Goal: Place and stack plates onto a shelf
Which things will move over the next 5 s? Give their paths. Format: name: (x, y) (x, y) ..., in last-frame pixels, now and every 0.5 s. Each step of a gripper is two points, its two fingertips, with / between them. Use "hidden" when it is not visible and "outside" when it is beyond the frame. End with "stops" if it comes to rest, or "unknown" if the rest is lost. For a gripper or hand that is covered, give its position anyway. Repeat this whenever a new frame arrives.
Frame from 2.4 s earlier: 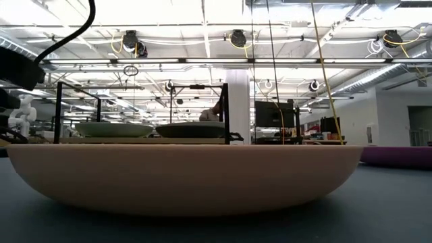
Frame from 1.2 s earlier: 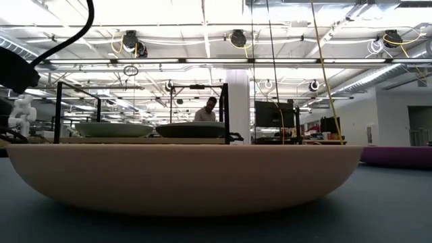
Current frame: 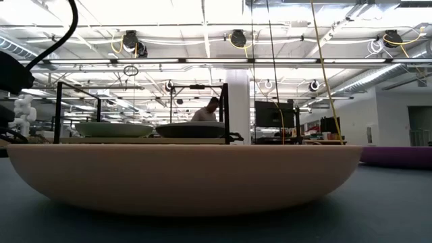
black plate: hidden hidden hidden (109, 9) (172, 30) (173, 32) (168, 47) (152, 75) (138, 89) (128, 97) (119, 105)
robot's left gripper: outside outside (9, 77)/(8, 76) (107, 36)/(108, 35) (142, 42)/(142, 42) (154, 29)/(154, 29) (147, 46)/(147, 46) (140, 70)/(140, 69) (135, 76)/(135, 76) (129, 89)/(129, 89) (122, 92)/(122, 92)

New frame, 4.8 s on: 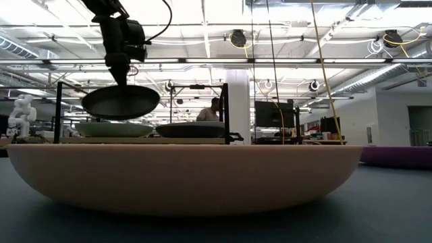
black plate: (121, 103) (116, 108) (111, 113) (113, 124) stops
robot's left gripper: (125, 91)/(125, 91) (119, 98)/(119, 98) (115, 103)/(115, 103) (116, 103)/(117, 104) (132, 81)/(133, 79) (136, 60)/(136, 59) (140, 47)/(140, 47) (115, 97)/(115, 97) (117, 104)/(117, 104) (115, 114)/(115, 114) (113, 122)/(113, 122)

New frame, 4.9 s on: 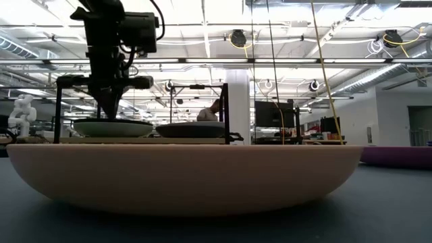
robot's left gripper: (113, 120)/(113, 120) (112, 122)/(112, 122) (131, 112)/(131, 112) (149, 79)/(149, 79) (171, 56)/(171, 56) (168, 28)/(169, 27) (166, 25)/(166, 24) (163, 18)/(163, 17) (153, 23)/(153, 22) (147, 28)/(148, 27) (144, 34)/(144, 33)
robot's right gripper: outside outside outside outside (350, 32)/(356, 38) (359, 76)/(366, 79) (340, 87)/(354, 90) (357, 110)/(358, 116) (358, 117)/(346, 119) (352, 122)/(336, 124) (384, 136)/(358, 140)

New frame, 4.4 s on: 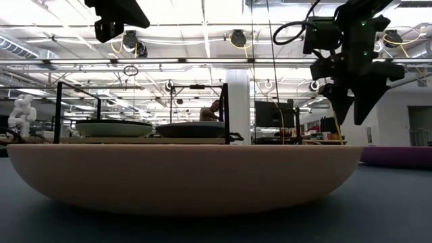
purple plate: (413, 157) (413, 157) (413, 157) (405, 151) (389, 137) (337, 88) (288, 39) (248, 11) (226, 4) (209, 0) (192, 6)
robot's left gripper: (149, 27)/(149, 26) (143, 34)/(143, 32) (145, 35)/(145, 34) (146, 37)/(146, 36) (147, 37)/(147, 36) (147, 37)/(147, 36) (138, 10)/(138, 9) (128, 4)/(128, 2) stops
robot's right gripper: (355, 122)/(339, 124) (374, 128)/(349, 133) (399, 156)/(380, 157) (379, 154)/(378, 154) (354, 127)/(354, 127) (325, 89)/(325, 89) (304, 56)/(304, 56) (270, 34)/(270, 34) (246, 19)/(246, 19) (229, 15)/(229, 15) (213, 22)/(213, 22)

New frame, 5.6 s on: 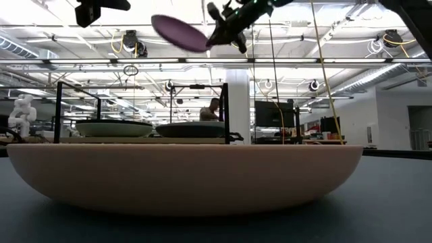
purple plate: (180, 34) (181, 61) (181, 88) (190, 100) (190, 101) (191, 113) (192, 124) stops
robot's left gripper: (130, 9)/(130, 8) (131, 10)/(131, 9) (132, 13)/(132, 12) (132, 12)/(133, 11) (134, 9)/(135, 8) (134, 9)/(134, 8) (132, 12)/(133, 11) (126, 18)/(126, 17) (121, 25)/(121, 24) stops
robot's right gripper: (207, 46)/(207, 46) (195, 67)/(195, 67) (199, 81)/(199, 81) (203, 87)/(203, 87) (204, 88)/(204, 88) (204, 99)/(205, 98) (203, 91)/(203, 90) (223, 56)/(223, 56) (259, 81)/(259, 81) (257, 113)/(257, 113) (240, 125)/(240, 125)

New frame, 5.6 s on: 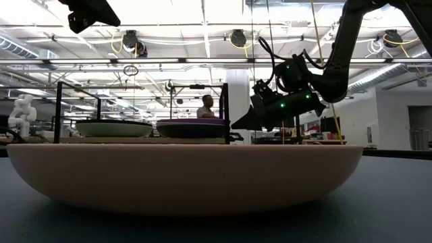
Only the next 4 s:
robot's left gripper: (120, 25)/(120, 24) (120, 26)/(120, 25) (120, 26)/(121, 25) (121, 26)/(121, 26) (121, 26)/(121, 26) (119, 24)/(119, 23) (116, 21)/(116, 20) (112, 22)/(112, 21) (112, 22)/(112, 22)
robot's right gripper: (233, 127)/(233, 127) (232, 125)/(232, 125) (228, 121)/(228, 121) (227, 126)/(227, 126) (225, 124)/(225, 124) (248, 98)/(248, 98) (241, 83)/(241, 83) (212, 102)/(212, 102) (185, 116)/(185, 116)

